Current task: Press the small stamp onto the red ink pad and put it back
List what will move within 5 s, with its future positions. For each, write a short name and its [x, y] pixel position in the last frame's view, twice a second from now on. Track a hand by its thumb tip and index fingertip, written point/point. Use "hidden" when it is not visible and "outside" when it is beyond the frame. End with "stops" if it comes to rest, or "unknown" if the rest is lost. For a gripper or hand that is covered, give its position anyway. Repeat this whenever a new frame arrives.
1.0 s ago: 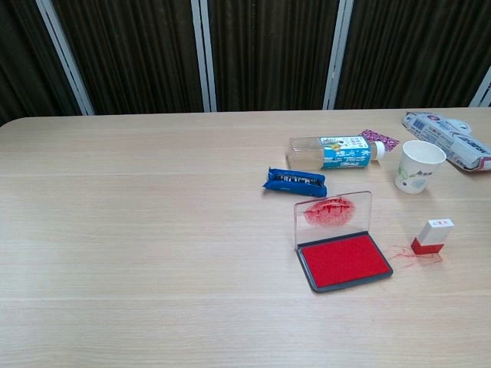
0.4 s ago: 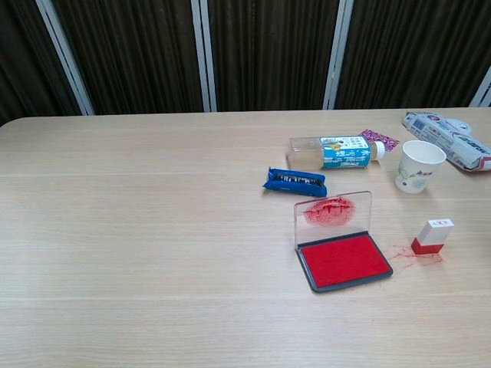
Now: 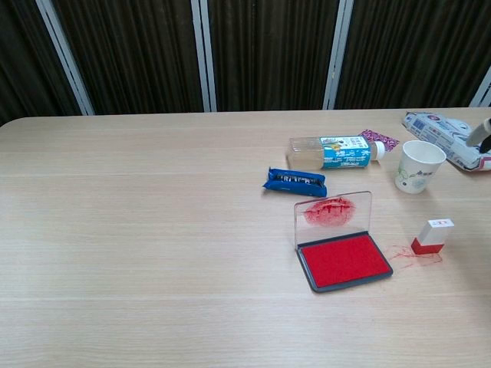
small white and red stamp: [432, 237] [432, 237] [432, 237] [433, 236] [435, 232] [419, 221] [372, 231] [352, 242] [351, 250] [353, 255] [357, 252]
robot hand: [489, 188]/[469, 143] [459, 232]/[439, 198] [437, 235]/[422, 214] [433, 235]/[423, 218] [435, 233]/[430, 219] [421, 222]/[415, 209] [374, 232]/[366, 220] [354, 243]/[345, 231] [351, 250]/[343, 238] [354, 258]/[345, 245] [358, 253]/[349, 241]

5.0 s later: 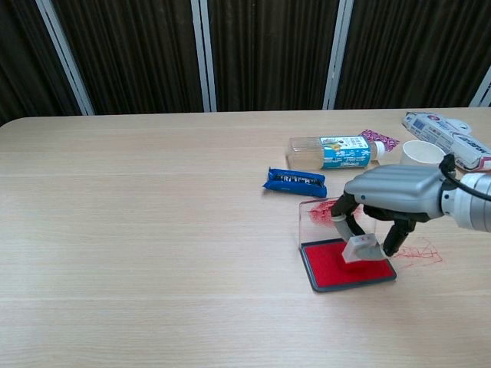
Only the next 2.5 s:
small white and red stamp: [357, 252] [396, 220] [430, 240] [430, 245] stops
robot hand: [358, 253]/[349, 241] [396, 219]/[389, 207] [429, 240]/[422, 228] [431, 246]/[420, 233] [438, 243]/[411, 217] [443, 234]/[404, 195]

